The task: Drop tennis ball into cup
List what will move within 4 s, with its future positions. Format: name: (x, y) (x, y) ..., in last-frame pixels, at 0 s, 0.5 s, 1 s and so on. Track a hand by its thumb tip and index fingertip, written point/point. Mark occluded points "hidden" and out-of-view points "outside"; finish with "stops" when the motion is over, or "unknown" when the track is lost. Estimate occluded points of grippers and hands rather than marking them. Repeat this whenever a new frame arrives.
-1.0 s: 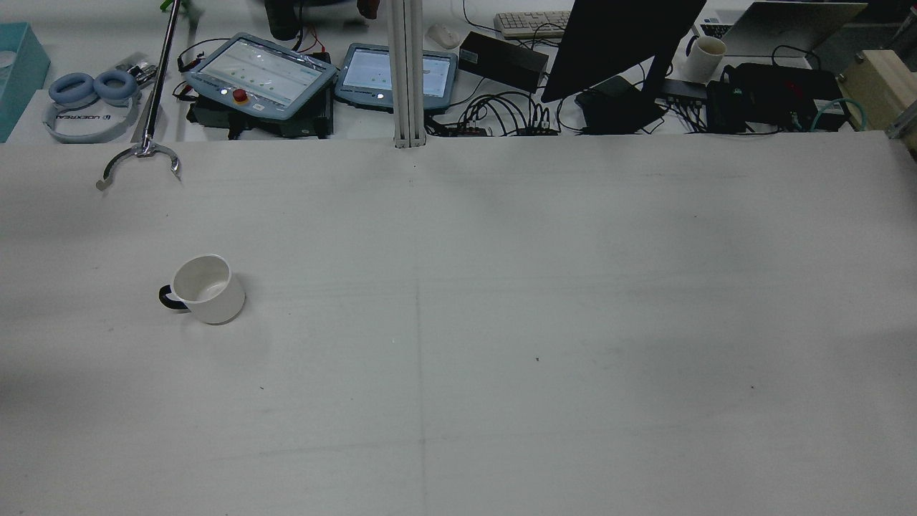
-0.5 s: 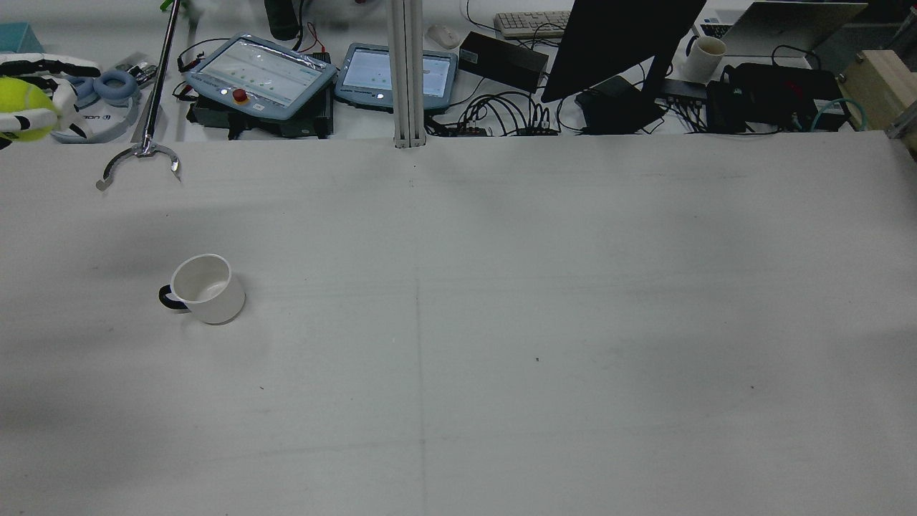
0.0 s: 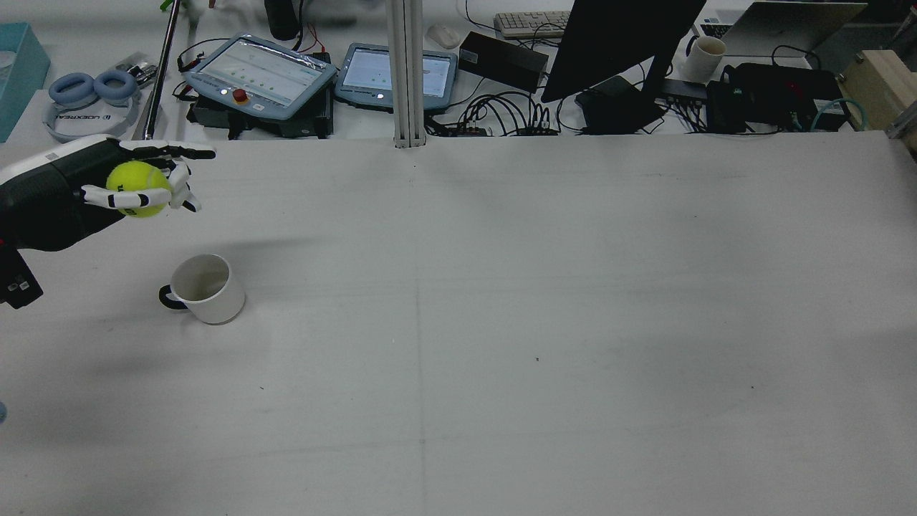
yellow tennis ball: (138, 188) (175, 212) (199, 223) (206, 229) (205, 235) (204, 242) (204, 254) (205, 270) (206, 286)
black and white robot hand: (169, 196)/(213, 155) (204, 222)/(247, 181) (228, 233)/(267, 190) (227, 229)/(258, 179) (216, 219)/(238, 159) (205, 210)/(218, 140) outside outside outside

